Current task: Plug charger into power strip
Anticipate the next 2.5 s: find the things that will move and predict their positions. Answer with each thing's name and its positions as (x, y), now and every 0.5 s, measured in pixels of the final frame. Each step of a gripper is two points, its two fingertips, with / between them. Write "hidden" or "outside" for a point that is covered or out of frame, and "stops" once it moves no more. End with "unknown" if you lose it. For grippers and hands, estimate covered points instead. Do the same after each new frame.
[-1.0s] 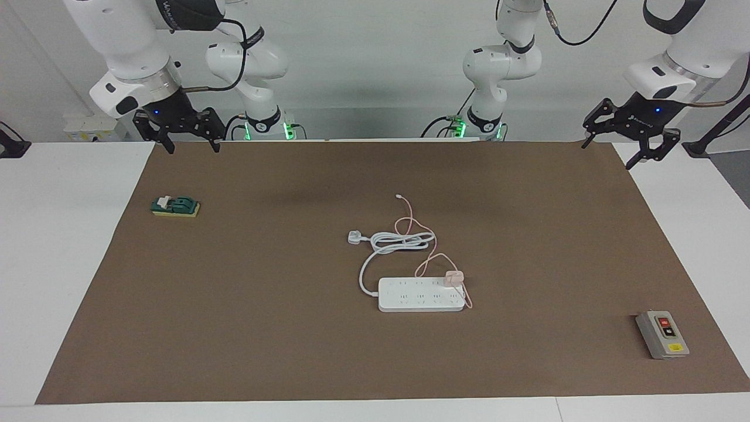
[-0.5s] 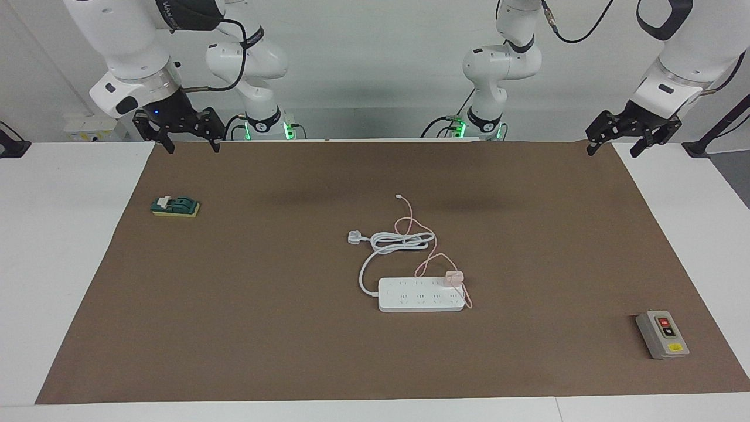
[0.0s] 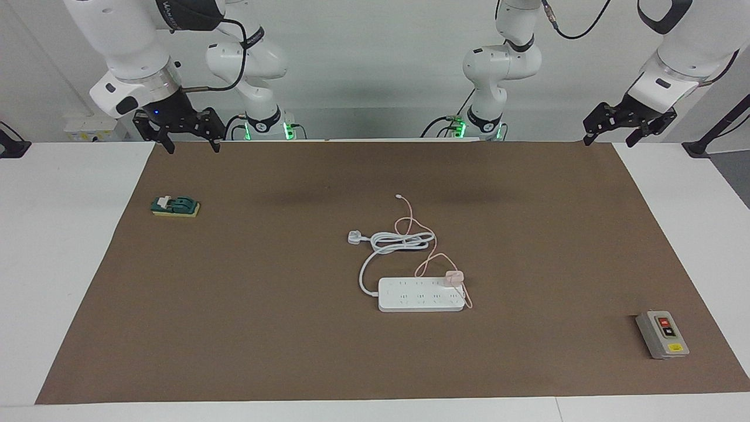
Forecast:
robot's left gripper: (590, 142)/(629, 141) (585, 144)/(622, 140) (583, 155)/(619, 150) (585, 156)/(622, 151) (589, 159)/(627, 155) (592, 159)/(629, 155)

